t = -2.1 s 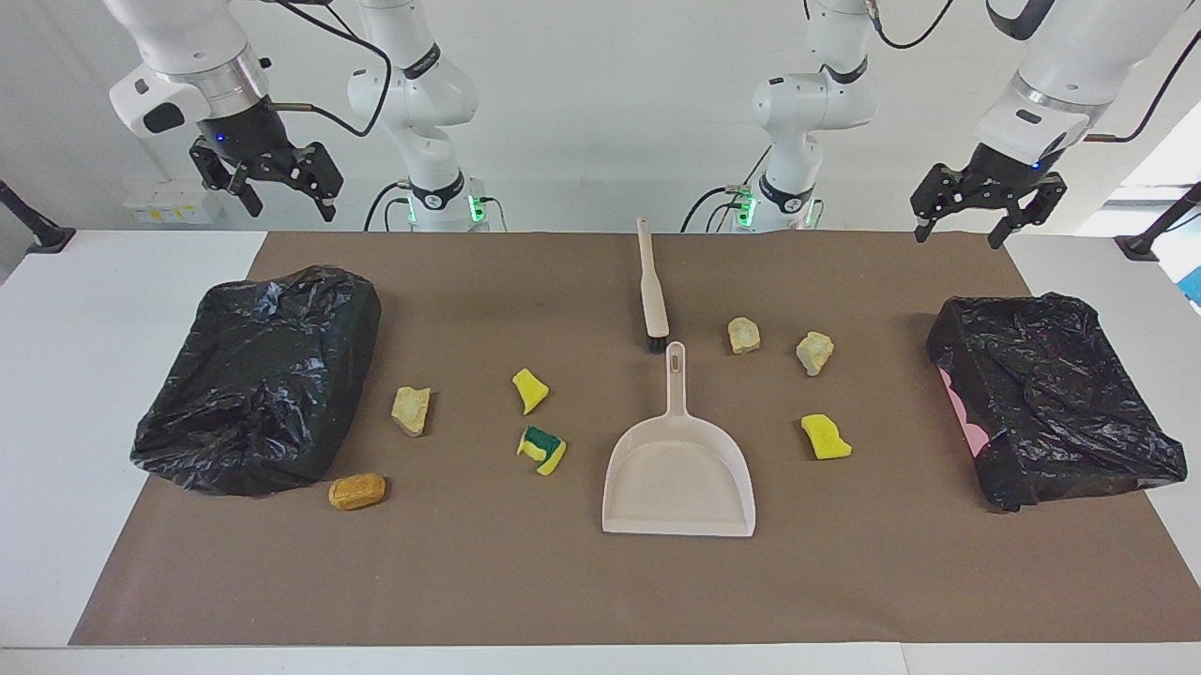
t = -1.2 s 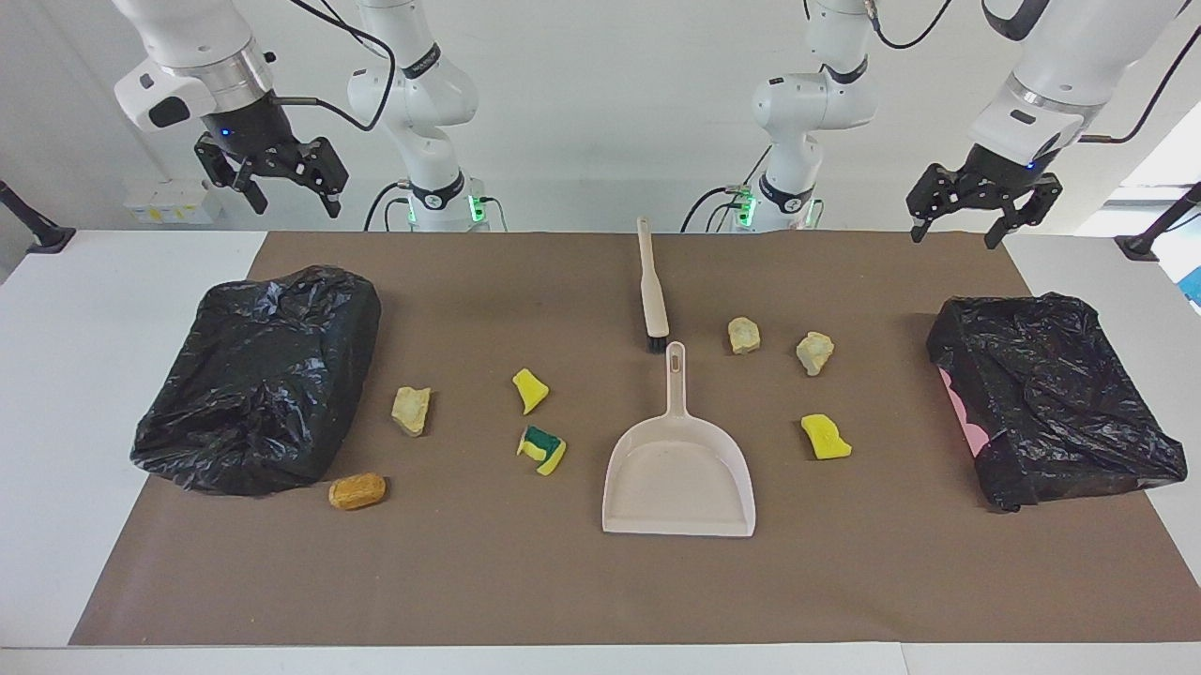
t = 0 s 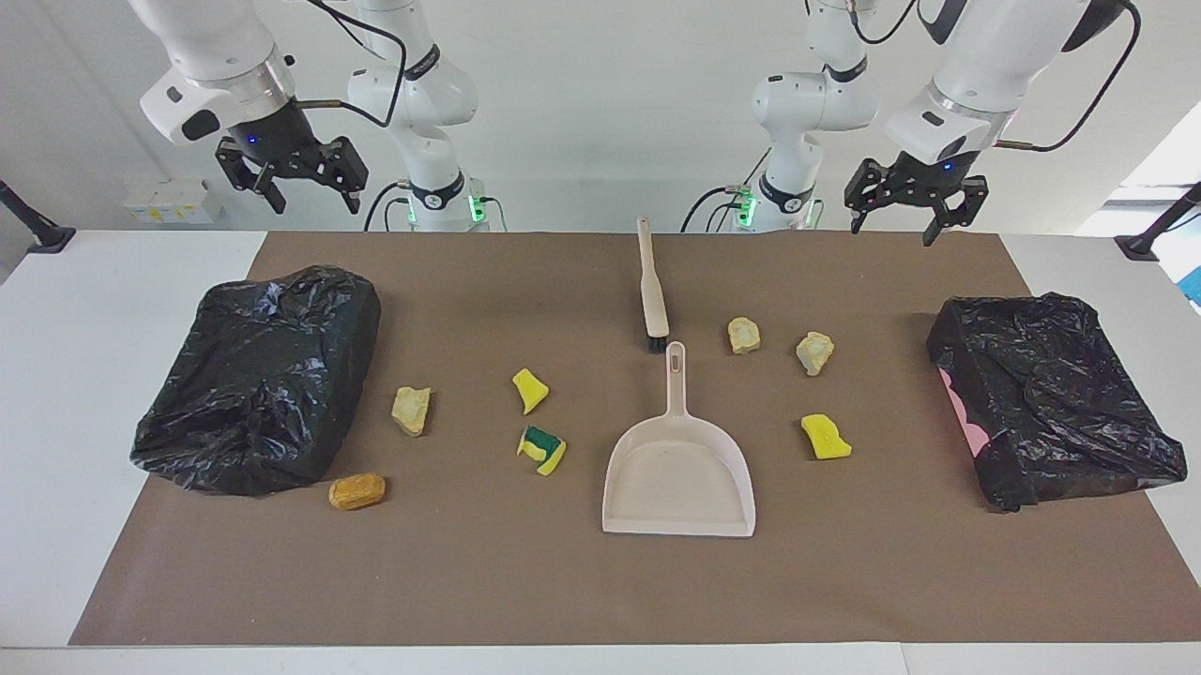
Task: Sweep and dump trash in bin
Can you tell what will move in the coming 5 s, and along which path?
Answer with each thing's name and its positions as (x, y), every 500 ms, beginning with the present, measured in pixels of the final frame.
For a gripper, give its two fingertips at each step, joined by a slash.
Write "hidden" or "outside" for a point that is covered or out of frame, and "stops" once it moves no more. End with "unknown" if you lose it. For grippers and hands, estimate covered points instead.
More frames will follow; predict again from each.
beige dustpan: (677, 465) (677, 465) (677, 465) (677, 465) (677, 465) (677, 465) (668, 469) (652, 476) (632, 445) (631, 389) (632, 339)
beige hand brush with black bristles: (651, 289) (651, 289) (651, 289) (651, 289) hidden hidden hidden (679, 289) (757, 300) (823, 314) (844, 320)
robot's left gripper: (860, 230)/(926, 240) (786, 219)/(848, 229) (689, 207)/(742, 215) (637, 217)/(684, 223) (625, 238)/(668, 243) (630, 245)/(660, 249) (638, 247)/(651, 249) (655, 247)/(668, 247) (737, 250)/(751, 247) (796, 266)/(810, 261) (804, 273)/(817, 268)
robot's right gripper: (283, 206)/(352, 207) (339, 269)/(408, 265) (464, 322)/(527, 318) (565, 343)/(623, 342) (635, 367)/(689, 368) (654, 376)/(691, 376) (661, 381)/(678, 381) (647, 386)/(665, 387) (586, 354)/(605, 351) (557, 322)/(573, 312) (544, 314)/(547, 299)

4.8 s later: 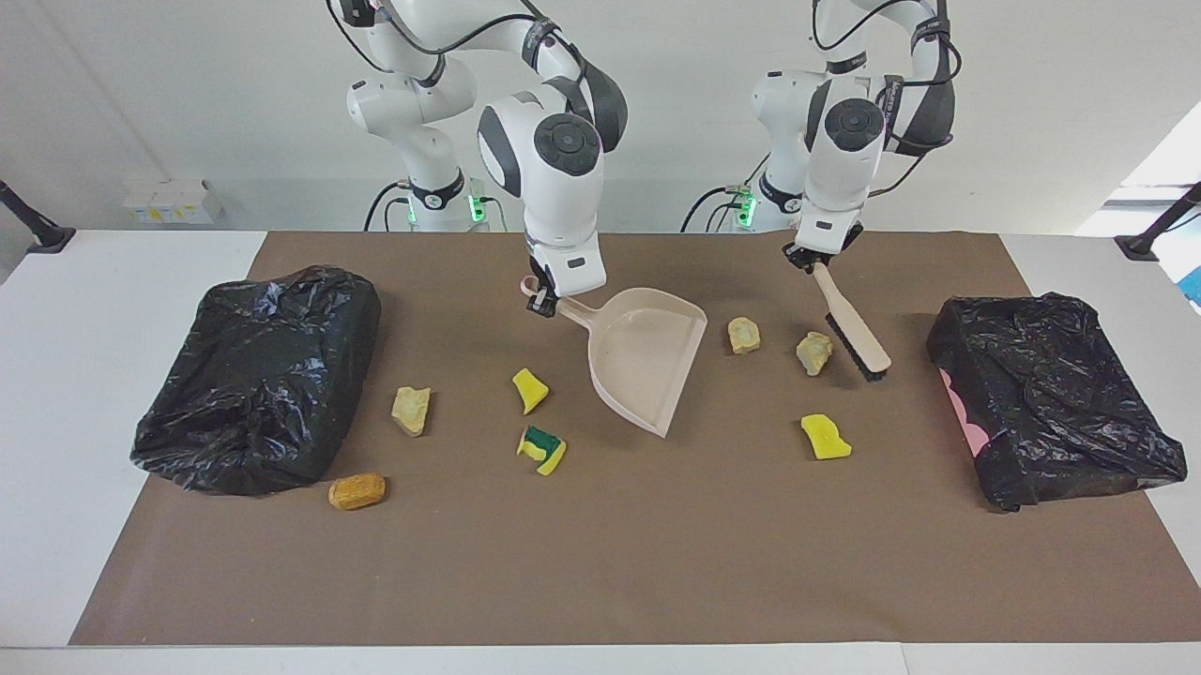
beige dustpan: (636, 351) (627, 327) (631, 335) (635, 344) (642, 350) (643, 357) (636, 365) stops
beige hand brush with black bristles: (848, 319) (836, 321) (799, 323) (760, 324) (712, 318) (675, 312) (763, 366) (874, 417) (877, 431) (829, 410) (788, 390)
croissant piece: (743, 336) (743, 336) (738, 335) (731, 333) (690, 329) (648, 333) (640, 341) stops
croissant piece: (814, 352) (812, 353) (779, 360) (745, 365) (693, 361) (645, 367) (634, 375) stops
larger yellow sponge piece: (824, 437) (824, 437) (824, 437) (824, 437) (824, 437) (824, 437) (824, 437) (824, 437) (824, 437) (786, 415) (753, 395)
robot's left gripper: (808, 271)/(821, 265) (799, 275)/(812, 269) (757, 277)/(770, 274) (741, 276)/(754, 275) (689, 266)/(702, 267) (661, 256)/(674, 258) (743, 304)/(757, 305) (860, 352)/(875, 352) (870, 369)/(886, 371) (829, 355)/(843, 359) (794, 337)/(808, 342)
robot's right gripper: (549, 314)/(557, 300) (546, 317)/(547, 302) (553, 322)/(554, 307) (558, 330)/(560, 316) (563, 336)/(565, 322) (564, 341)/(566, 327) stops

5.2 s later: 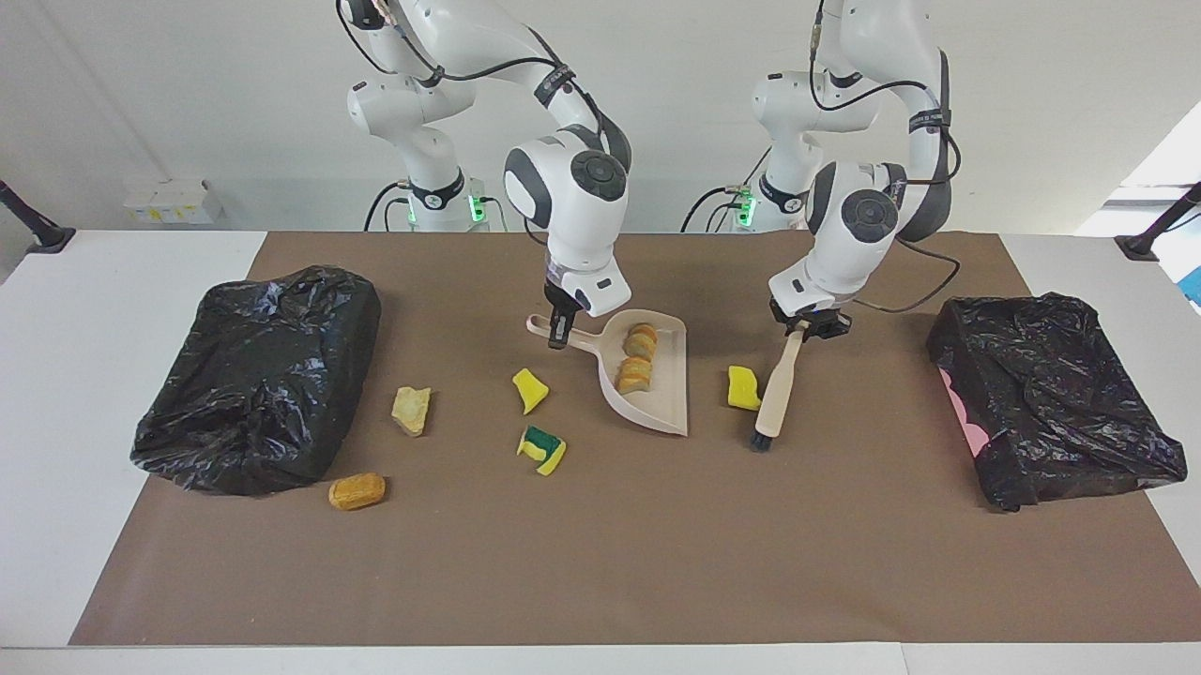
beige dustpan: (636, 366) (629, 369) (631, 369) (631, 371) (630, 378) (614, 375) (563, 373) (492, 369) (400, 366) (288, 351) (211, 339)
beige hand brush with black bristles: (779, 384) (756, 379) (701, 359) (677, 340) (718, 336) (718, 331) (700, 308) (662, 278) (651, 270) stops
croissant piece: (640, 341) (635, 343) (635, 343) (629, 344) (631, 352) (613, 348) (566, 345) (499, 339) (412, 336) (308, 323) (235, 313)
croissant piece: (634, 375) (627, 377) (628, 377) (623, 383) (624, 392) (609, 392) (559, 390) (489, 388) (398, 384) (286, 368) (214, 354)
larger yellow sponge piece: (743, 388) (728, 378) (671, 360) (652, 354) (674, 361) (658, 354) (611, 349) (544, 341) (456, 340) (346, 329) (275, 321)
robot's left gripper: (789, 334)/(803, 339) (768, 328)/(782, 334) (703, 307)/(716, 311) (666, 286)/(679, 289) (703, 279)/(717, 280) (707, 282)/(721, 282) (689, 262)/(703, 261) (642, 227)/(655, 227) (635, 226)/(647, 225) (632, 227)/(653, 226) (624, 235)/(667, 234)
robot's right gripper: (556, 347)/(559, 333) (549, 350)/(552, 335) (551, 350)/(554, 336) (550, 353)/(554, 339) (549, 365)/(552, 351) (529, 374)/(531, 359) (471, 374)/(474, 358) (392, 371)/(396, 354) (293, 360)/(301, 343) (165, 336)/(174, 319) (73, 315)/(84, 299)

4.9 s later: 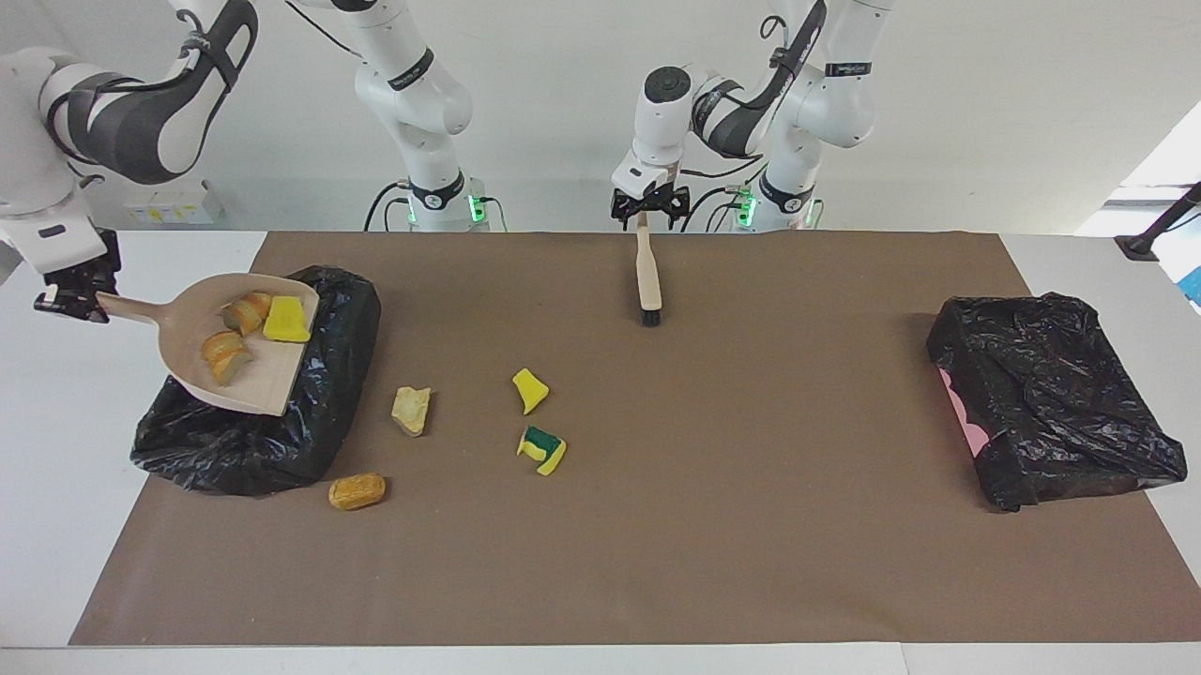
beige dustpan: (225, 339) (177, 337) (164, 323) (164, 316) (233, 331) (356, 357) (476, 392) (561, 417) (622, 434) (641, 451) (639, 454)
croissant piece: (246, 313) (211, 315) (246, 336) (274, 352) (274, 352) hidden (274, 352) stops
croissant piece: (225, 354) (191, 356) (238, 376) (274, 392) stops
larger yellow sponge piece: (287, 321) (250, 323) (278, 330) (300, 336) (300, 336) hidden (300, 336) stops
robot's left gripper: (624, 229)/(666, 228) (642, 257)/(690, 257) (721, 253)/(778, 261) (823, 218)/(890, 228) (882, 203)/(953, 213) (886, 206)/(958, 216) stops
robot's right gripper: (99, 320)/(109, 303) (43, 307)/(54, 290) (78, 308)/(89, 290) (9, 254)/(22, 237) (105, 295)/(116, 278) (247, 320)/(258, 304) (379, 337)/(392, 323) (492, 341)/(509, 332) (591, 346)/(609, 343) (627, 372)/(644, 372) (619, 367)/(665, 366)

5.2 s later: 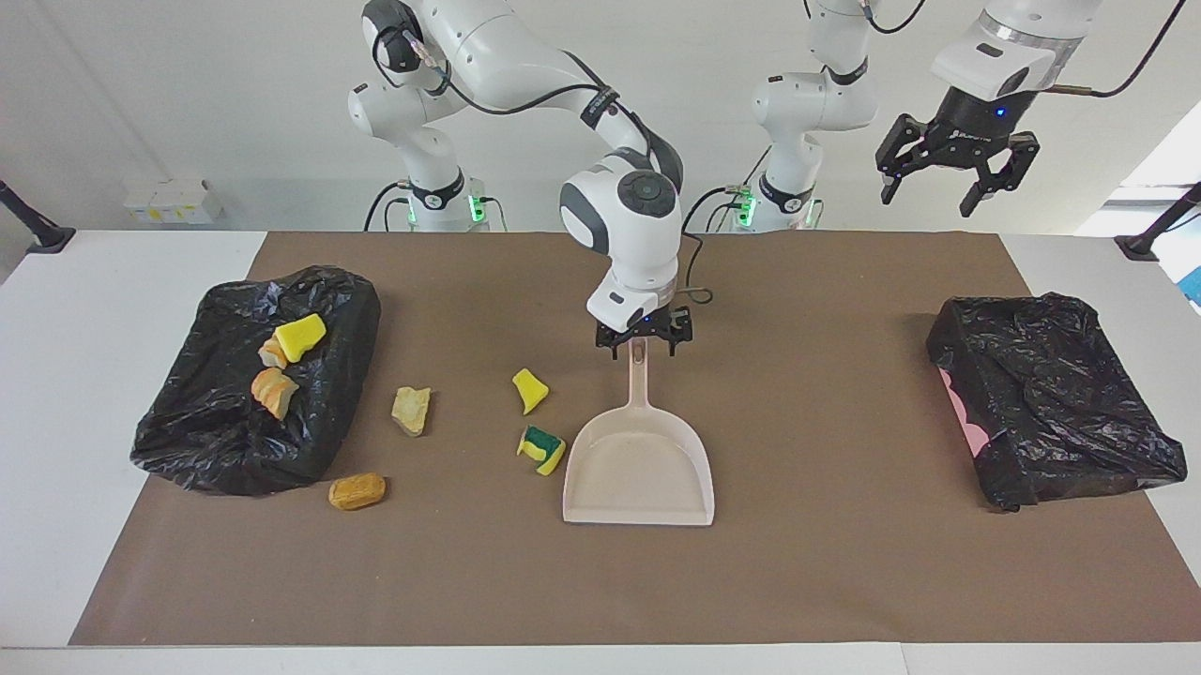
beige hand brush with black bristles: hidden (647, 264) (647, 264) (647, 264) (647, 264) (642, 267) (629, 274) (549, 294) (457, 342) (383, 389) (348, 423)
robot's left gripper: (890, 200)/(964, 210) (890, 200)/(964, 210) (890, 200)/(963, 210) (885, 190)/(956, 201) (869, 205)/(940, 216) (767, 280)/(833, 290) (653, 348)/(712, 354) (621, 370)/(673, 375) (624, 374)/(664, 378) (622, 372)/(658, 376) (637, 383)/(654, 385)
robot's right gripper: (617, 357)/(669, 354) (628, 295)/(678, 290) (621, 243)/(664, 239) (618, 239)/(655, 236) (626, 236)/(658, 234) (641, 236)/(653, 235) (630, 239)/(642, 239) (554, 248)/(567, 251) (464, 295)/(478, 299) (370, 342)/(386, 345) (337, 389)/(353, 391)

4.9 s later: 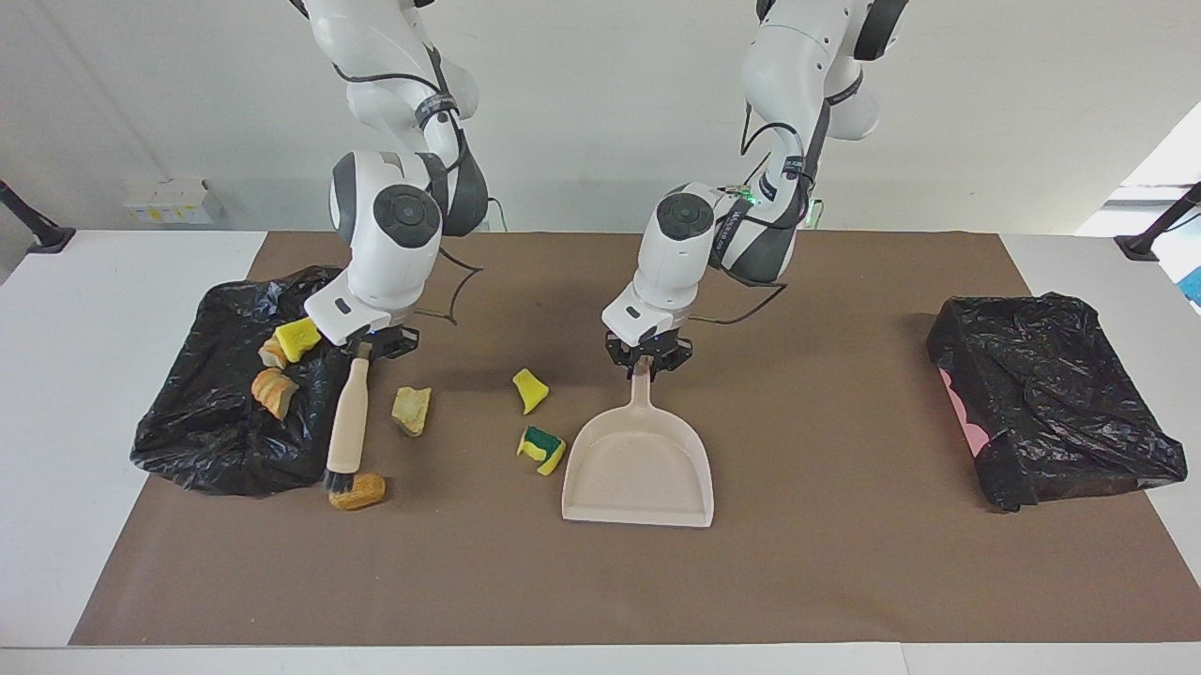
beige dustpan: (638, 458) (652, 470) (683, 439) (693, 436) (709, 429) (707, 412) (699, 402) stops
beige hand brush with black bristles: (349, 418) (339, 460) (411, 450) (437, 444) (438, 440) (398, 447) (439, 444) (487, 437) (550, 418) (615, 394) (649, 377)
small yellow sponge piece: (531, 390) (531, 390) (531, 390) (531, 390) (531, 390) (531, 390) (531, 390) (531, 390) (542, 392) (558, 396) (559, 396)
green and yellow sponge piece: (542, 448) (542, 448) (542, 448) (542, 448) (542, 448) (542, 448) (542, 448) (554, 442) (593, 420) (643, 390) (676, 373)
golden-brown bread roll: (357, 491) (357, 491) (357, 491) (357, 491) (357, 491) (381, 487) (447, 477) (514, 462) (583, 438) (649, 412) (683, 396)
robot's left gripper: (635, 381)/(652, 383) (664, 380)/(681, 384) (708, 352)/(726, 359) (755, 357)/(771, 368) (780, 362)/(791, 377) (781, 370)/(788, 385) (768, 363)/(774, 378) (771, 362)/(777, 376) stops
robot's right gripper: (339, 384)/(355, 387) (339, 401)/(355, 403) (400, 393)/(415, 393) (453, 379)/(467, 379) (378, 387)/(393, 389) (343, 392)/(358, 397) (413, 393)/(428, 396) (473, 377)/(487, 374) (554, 362)/(568, 358) (619, 330)/(632, 325) (568, 316)/(582, 312)

